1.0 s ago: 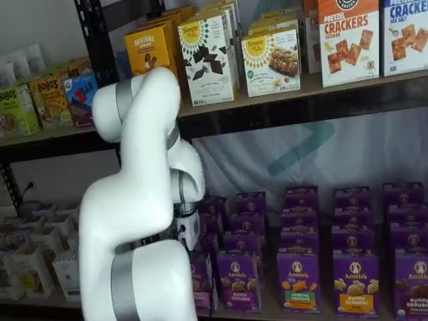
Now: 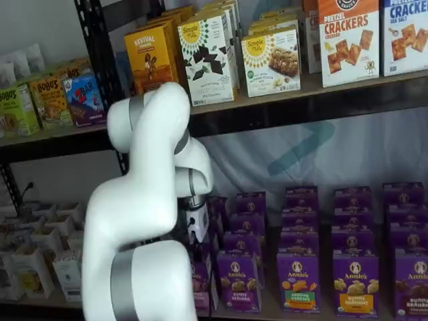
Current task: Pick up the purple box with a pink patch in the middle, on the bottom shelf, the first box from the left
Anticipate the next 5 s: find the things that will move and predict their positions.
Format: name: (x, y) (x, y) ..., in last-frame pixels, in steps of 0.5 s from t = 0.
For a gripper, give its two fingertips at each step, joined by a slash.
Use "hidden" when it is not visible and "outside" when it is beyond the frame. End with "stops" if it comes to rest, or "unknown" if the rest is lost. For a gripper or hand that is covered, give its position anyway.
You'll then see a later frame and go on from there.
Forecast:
gripper: (199, 259)/(206, 240) (199, 264)/(206, 246) (199, 270)/(206, 252) (199, 275)/(206, 257) (199, 274)/(205, 259) (199, 273)/(204, 260) (199, 272)/(203, 260) stops

